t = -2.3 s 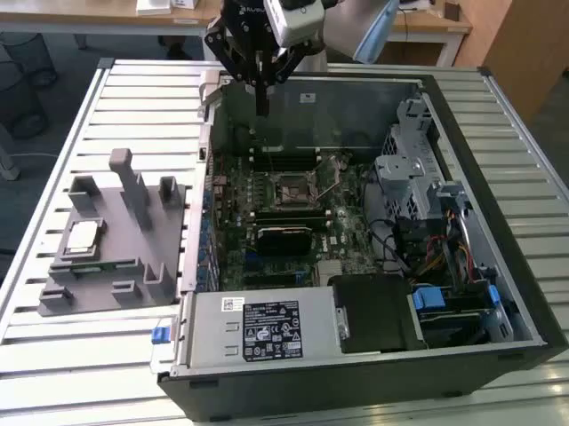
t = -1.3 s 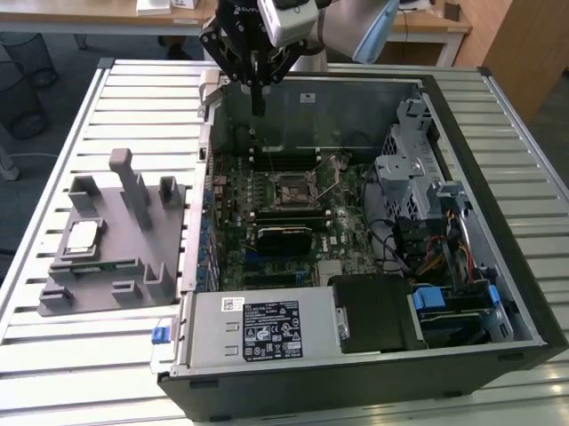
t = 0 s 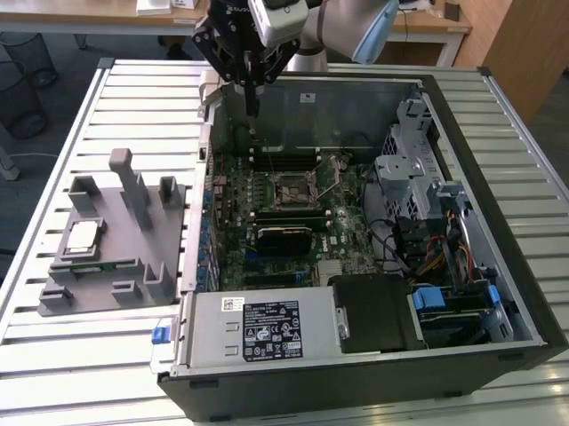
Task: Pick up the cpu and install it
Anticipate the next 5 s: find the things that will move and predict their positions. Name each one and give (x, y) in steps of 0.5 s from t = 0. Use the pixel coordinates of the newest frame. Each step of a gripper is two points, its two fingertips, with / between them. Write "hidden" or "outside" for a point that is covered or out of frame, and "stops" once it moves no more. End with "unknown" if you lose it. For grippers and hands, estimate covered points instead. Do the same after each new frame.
gripper: (233, 141)/(233, 141) (231, 141)/(231, 141) (230, 141)/(229, 141) (228, 141)/(228, 141) (226, 141)/(226, 141) (224, 141)/(224, 141) (221, 141)/(220, 141) (216, 142)/(216, 142) (209, 142)/(208, 142) (198, 142)/(197, 142) (186, 142)/(186, 142)

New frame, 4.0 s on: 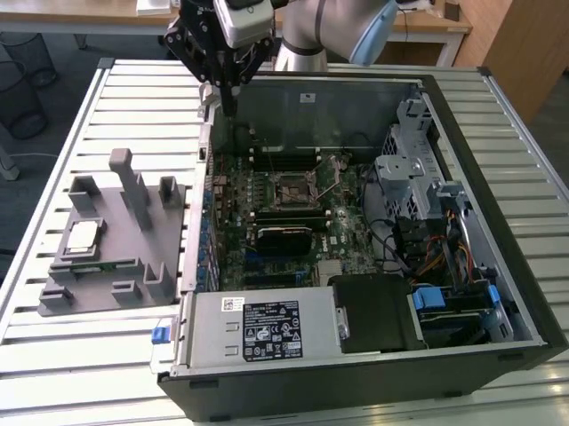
gripper: (209, 142)/(208, 142) (198, 142)/(197, 142) (186, 142)/(186, 142) (179, 142)/(179, 142) (173, 143)/(173, 143) (167, 143)/(166, 143) (160, 143)/(160, 143) (154, 143)/(154, 143) (149, 143)/(148, 143) (143, 144)/(142, 144) (138, 144)/(138, 144)

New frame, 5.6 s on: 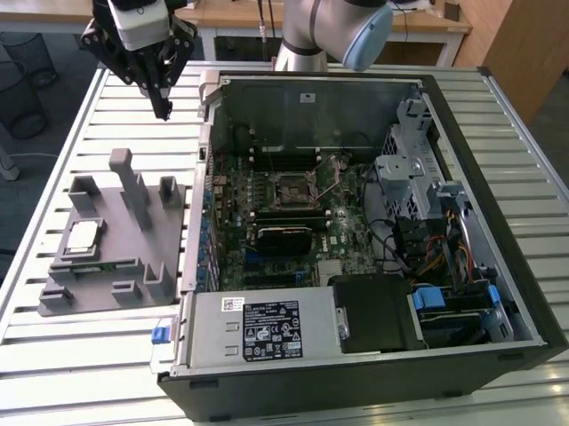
gripper: (132, 144)/(131, 144) (127, 145)/(126, 145) (122, 145)/(121, 145) (117, 145)/(116, 145) (112, 145)/(111, 145) (106, 146)/(106, 146) (101, 146)/(100, 146) (94, 146)/(93, 146) (87, 147)/(86, 147) (79, 147)/(79, 147) (72, 147)/(72, 147)

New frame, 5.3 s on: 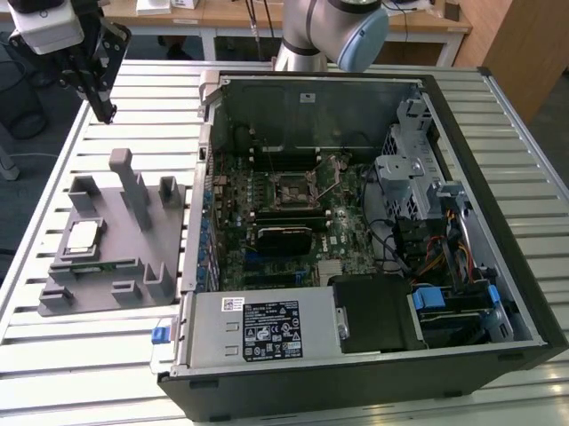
gripper: (68, 148)/(67, 148) (60, 148)/(60, 148) (52, 149)/(51, 149) (42, 149)/(41, 149) (32, 150)/(32, 150) (23, 150)/(22, 150) (14, 151)/(13, 151) (5, 151)/(4, 151) outside outside outside

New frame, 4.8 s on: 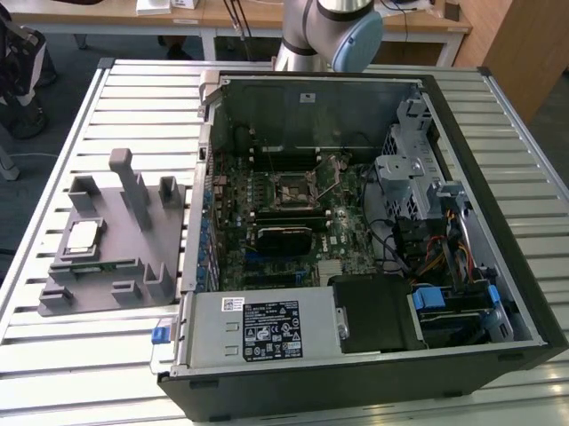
gripper: outside outside outside outside outside outside outside outside outside outside (3, 187)/outside

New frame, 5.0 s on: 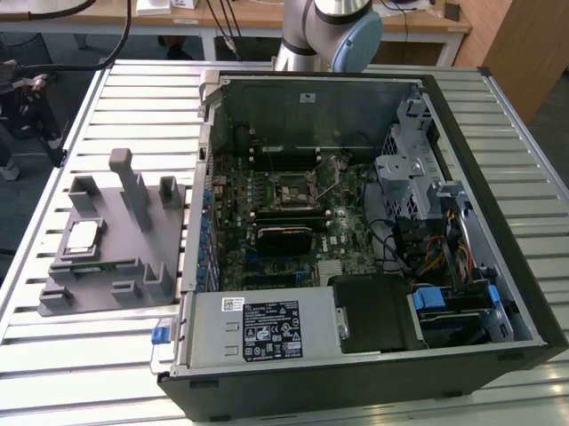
gripper: (3, 187)/outside (9, 190)/outside (12, 193)/outside (14, 197)/outside (16, 200)/outside (17, 202)/outside (18, 203)/outside (19, 204)/outside (20, 206)/outside stops

